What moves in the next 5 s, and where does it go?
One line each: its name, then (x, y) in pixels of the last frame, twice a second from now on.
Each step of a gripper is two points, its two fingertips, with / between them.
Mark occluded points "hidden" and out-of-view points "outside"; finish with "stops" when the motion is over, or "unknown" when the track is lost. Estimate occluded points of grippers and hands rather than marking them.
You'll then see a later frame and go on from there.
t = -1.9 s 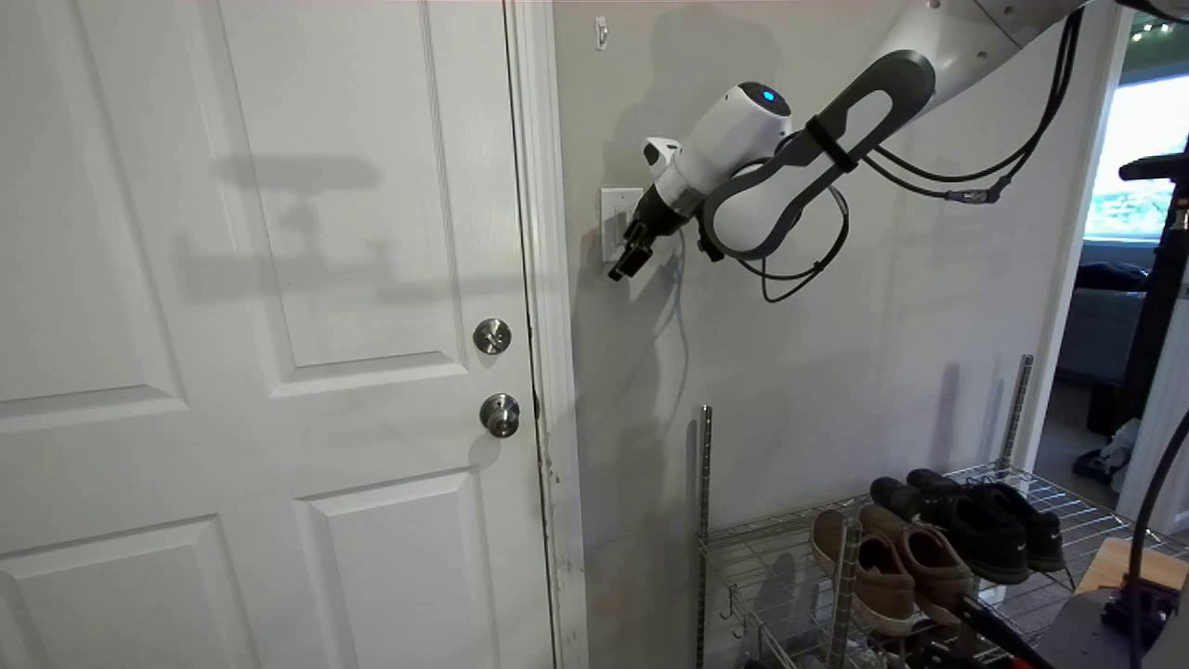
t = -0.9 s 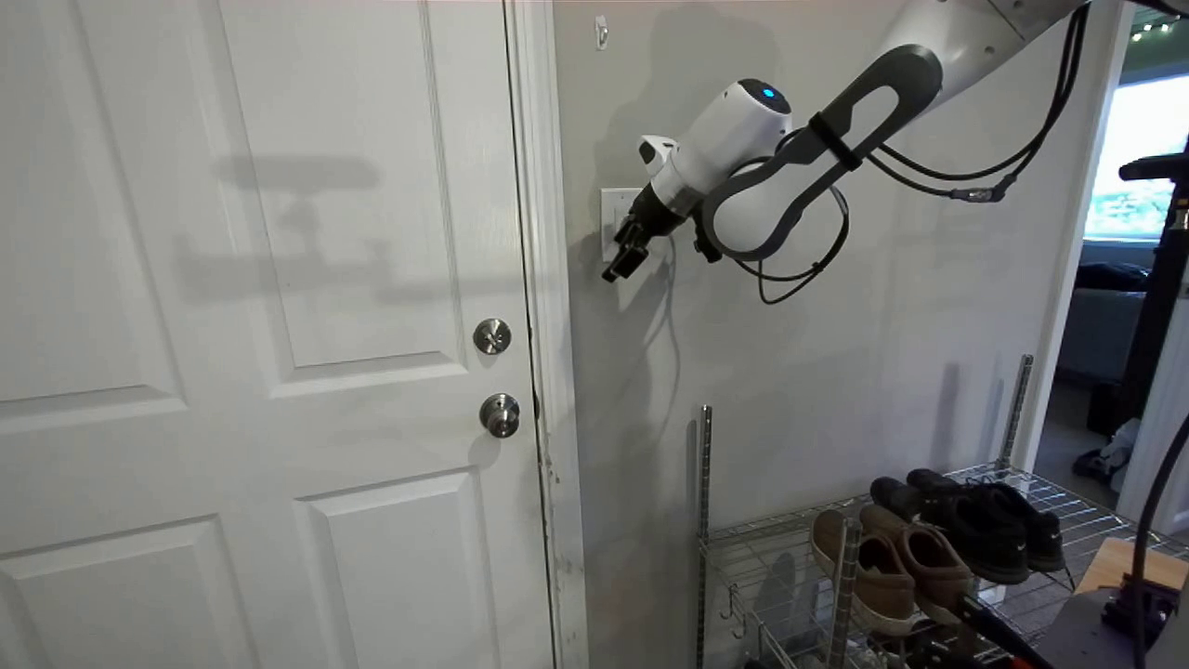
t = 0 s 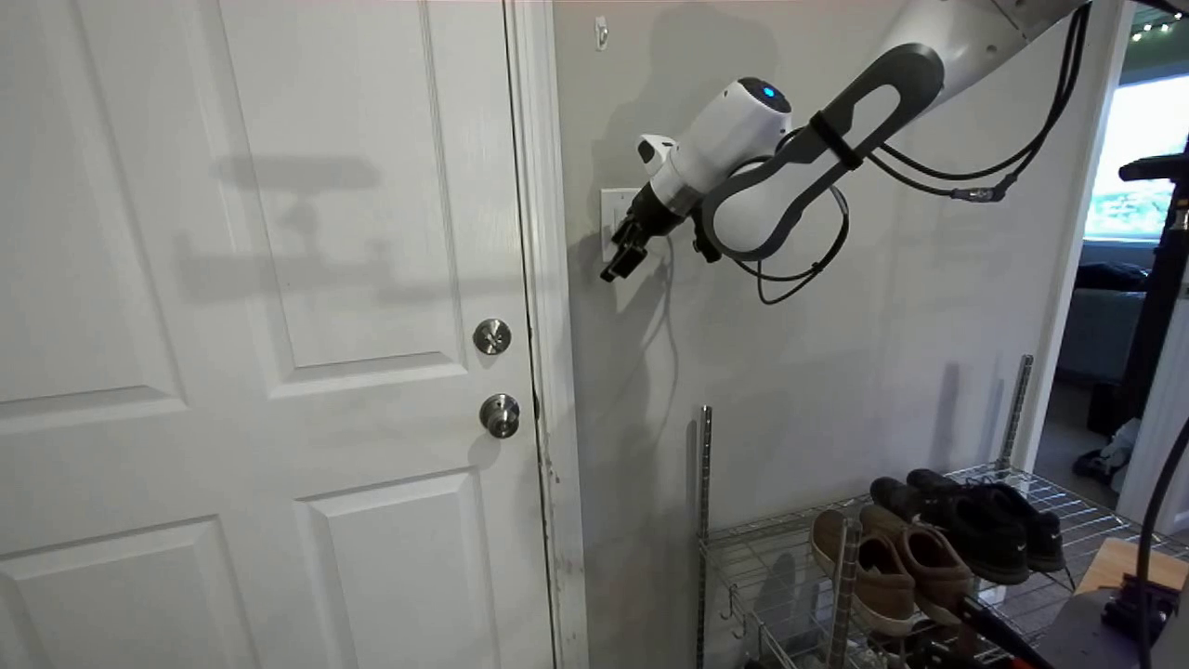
gripper: (616, 243)/(606, 277) (610, 228)/(600, 263) (611, 229)/(600, 263) (607, 220)/(596, 255) (607, 220)/(596, 255) (618, 233)/(608, 268) (631, 243)/(621, 277) (632, 245)/(623, 279) (629, 250)/(620, 283) (618, 238)/(608, 272) (616, 235)/(606, 269)

